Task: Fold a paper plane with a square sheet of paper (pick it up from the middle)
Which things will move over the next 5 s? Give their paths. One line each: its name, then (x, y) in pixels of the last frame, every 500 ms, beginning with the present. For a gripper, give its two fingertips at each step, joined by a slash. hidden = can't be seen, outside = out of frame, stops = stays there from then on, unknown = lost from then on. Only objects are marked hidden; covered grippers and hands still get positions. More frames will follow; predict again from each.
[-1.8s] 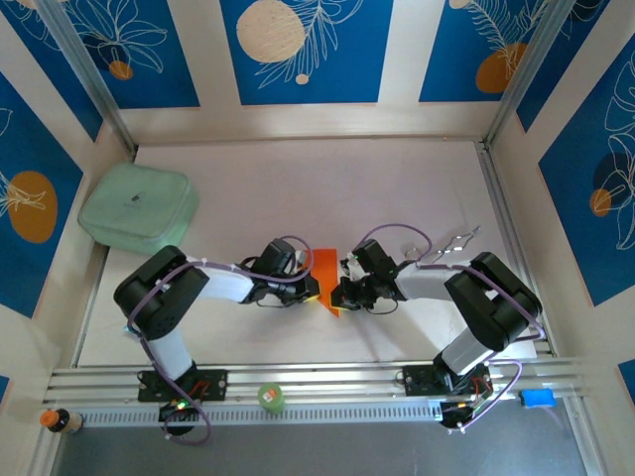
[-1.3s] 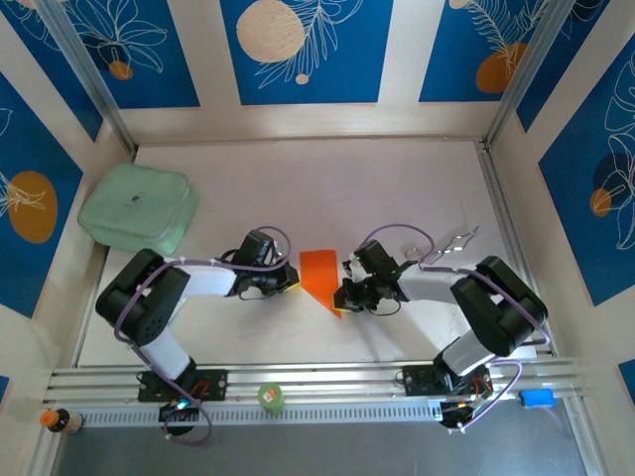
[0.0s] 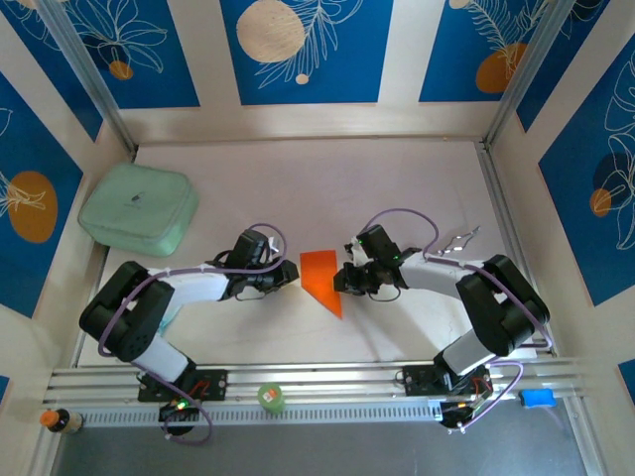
orange folded paper: (320, 278) (313, 273) (313, 272) (313, 272) (314, 271) (315, 271) (313, 270) (311, 270) stops
robot's left gripper: (294, 278)/(298, 275) (288, 277)/(293, 274) (288, 282)/(296, 278) (289, 280)/(297, 274) (292, 278)/(301, 271) (295, 275)/(304, 268) (302, 268)/(303, 267) (296, 265)/(296, 265) stops
robot's right gripper: (336, 288)/(338, 288) (329, 281)/(329, 281) (327, 277)/(329, 278) (328, 277)/(329, 277) (331, 276)/(331, 276) (330, 274)/(330, 274) (332, 276)/(332, 276) (333, 270)/(345, 270) (312, 299)/(320, 289) (316, 291)/(323, 281) (319, 288)/(323, 283)

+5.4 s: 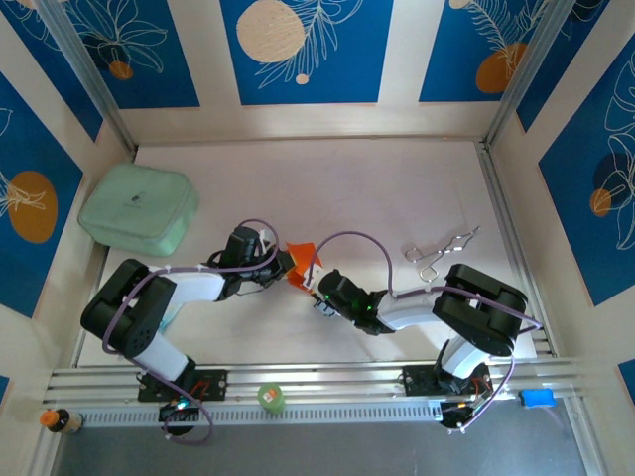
robot's left gripper: (294, 264)/(294, 264) (288, 266)/(295, 260) (280, 264)/(288, 256) (290, 263)/(293, 260) (304, 264)/(304, 264) (302, 274)/(302, 274) (300, 275)/(300, 275) (298, 278)/(298, 278) (297, 276)/(298, 276) (316, 265)/(316, 265) (318, 265)/(318, 265)

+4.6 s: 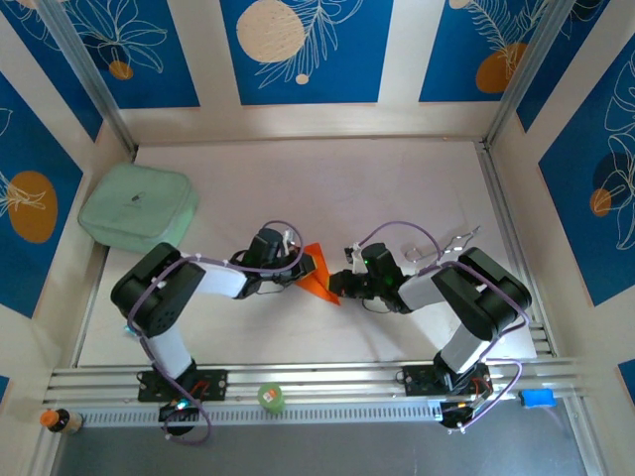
robot's right gripper: (328, 284)/(328, 284) (328, 283)/(328, 283) (328, 283)/(328, 284) (328, 284)/(328, 284) (327, 284)/(328, 284) (331, 292)/(334, 293) (333, 298)/(335, 299) (334, 301)/(336, 301) (335, 303)/(337, 303) (337, 306)/(338, 306) (341, 308)/(345, 310)

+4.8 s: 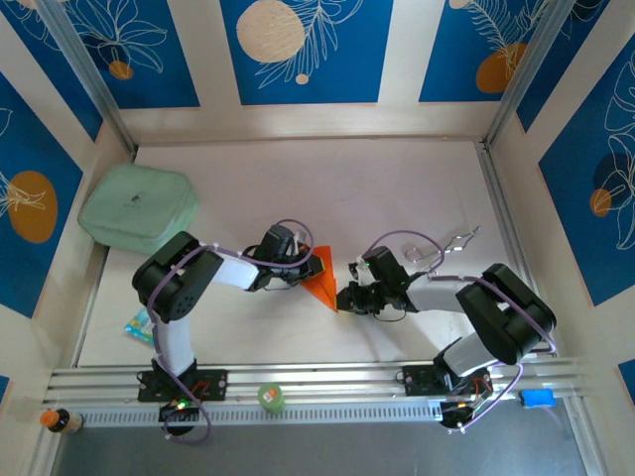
robot's left gripper: (323, 269)/(323, 269) (323, 269)/(323, 269) (323, 269)/(323, 269) (323, 269)/(323, 269) (323, 269)/(323, 269) (323, 270)/(323, 270) (323, 272)/(323, 272) (323, 272)/(323, 272) (315, 272)/(315, 272) stops
robot's right gripper: (337, 306)/(339, 307) (335, 289)/(336, 289) (321, 289)/(321, 289) (323, 295)/(323, 295) (326, 295)/(326, 295) (328, 304)/(328, 304) (329, 312)/(329, 312) (332, 320)/(332, 320) (335, 298)/(335, 298) (316, 285)/(316, 285) (321, 291)/(321, 291)

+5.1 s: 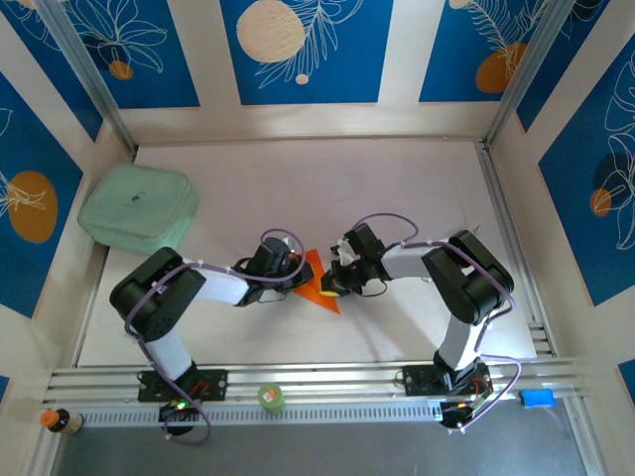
robot's left gripper: (312, 273)/(313, 273) (317, 276)/(317, 276) (308, 266)/(308, 266) (289, 250)/(289, 250) (312, 257)/(312, 257) (314, 269)/(314, 269) stops
robot's right gripper: (322, 290)/(322, 290) (323, 290)/(323, 290) (323, 291)/(323, 291) (324, 290)/(324, 290) (324, 291)/(324, 291) (324, 289)/(324, 289) (316, 286)/(316, 286) (332, 305)/(332, 305) (331, 298)/(331, 298) (323, 297)/(323, 297) (343, 318)/(343, 318)

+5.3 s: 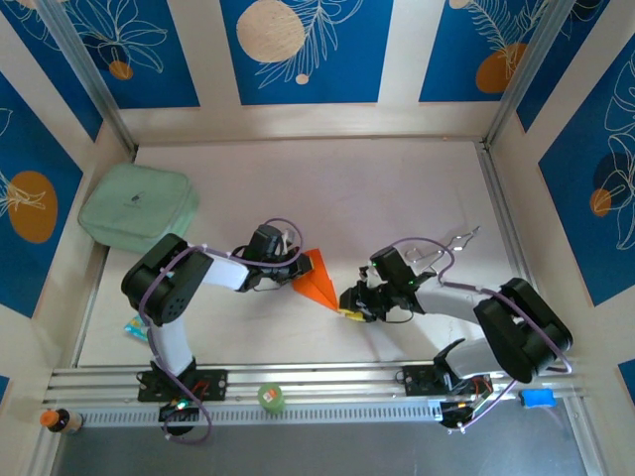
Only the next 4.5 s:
orange folded paper: (313, 279) (313, 279) (313, 279) (313, 278) (312, 277) (323, 250) (351, 238) (336, 249) (321, 261) (312, 268)
robot's left gripper: (311, 267)/(311, 267) (311, 267)/(311, 267) (311, 267)/(311, 267) (311, 267)/(311, 267) (310, 267)/(312, 265) (292, 248)/(300, 245) (258, 249)/(269, 246) (230, 256)/(242, 251) (229, 258)/(242, 253) (254, 267)/(262, 264)
robot's right gripper: (340, 308)/(347, 313) (338, 309)/(344, 314) (333, 305)/(340, 309) (331, 294)/(338, 298) (332, 293)/(332, 293) (339, 270)/(339, 270) (366, 257)/(366, 257) (340, 278)/(341, 277) (317, 275)/(324, 273) (317, 282)/(318, 282)

